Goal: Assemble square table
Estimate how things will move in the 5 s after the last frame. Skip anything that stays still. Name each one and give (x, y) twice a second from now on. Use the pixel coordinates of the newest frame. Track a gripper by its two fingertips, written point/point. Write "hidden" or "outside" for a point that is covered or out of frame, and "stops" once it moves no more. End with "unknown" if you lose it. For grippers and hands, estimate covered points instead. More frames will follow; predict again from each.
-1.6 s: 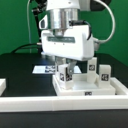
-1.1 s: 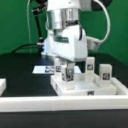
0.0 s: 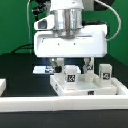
white table leg: (71, 77) (70, 77) (70, 77) (69, 77) (71, 77) (73, 78) stops
white table leg: (89, 70) (89, 70) (89, 70) (89, 70) (88, 69) (86, 69) stops
gripper: (60, 73)/(82, 73) (58, 74)/(82, 73) (65, 74)/(75, 73) (65, 73)/(74, 74) (68, 73)/(74, 74) (72, 73)/(75, 75) (74, 73)/(75, 76) (68, 73)/(82, 77) (66, 74)/(87, 76) (65, 74)/(87, 75) (70, 75)/(80, 75)

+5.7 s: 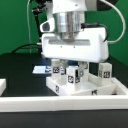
white table leg: (73, 79) (77, 79) (78, 79) (79, 79) (79, 79) (79, 79) (79, 79) (79, 79) (79, 79) (80, 80) (76, 79)
white square tabletop: (81, 86) (79, 86) (79, 85) (79, 85) (79, 85) (79, 85) (79, 85) (78, 85) (78, 86) (78, 86) (81, 86)
white table leg: (105, 74) (104, 73) (103, 72) (103, 72) (103, 72) (103, 72) (103, 72) (103, 72) (103, 72) (103, 72) (106, 74)
white table leg: (84, 69) hidden hidden (78, 68) (78, 68) (78, 68) (78, 68) (78, 68) (77, 68) (77, 68) (84, 69)
white table leg: (56, 72) (54, 72) (54, 72) (54, 72) (54, 72) (54, 72) (54, 72) (54, 72) (54, 73) (53, 73) (57, 72)
gripper: (70, 75)/(78, 76) (74, 75)/(79, 77) (77, 74)/(79, 77) (73, 73)/(87, 78) (71, 74)/(91, 76) (69, 76)/(92, 76) (68, 76)/(91, 75) (74, 76)/(84, 76) (75, 75)/(84, 77) (77, 76)/(84, 78) (75, 75)/(78, 78)

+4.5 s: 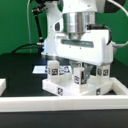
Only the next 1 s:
white table leg: (80, 80) (76, 79) (75, 80)
white square tabletop: (78, 86) (81, 86) (82, 87)
white table leg: (103, 72) (106, 74) (106, 75)
white table leg: (77, 68) (84, 69) (85, 69)
white table leg: (53, 73) (57, 72) (57, 72)
gripper: (77, 76)/(84, 78) (75, 75)/(78, 78) (73, 74)/(80, 80)

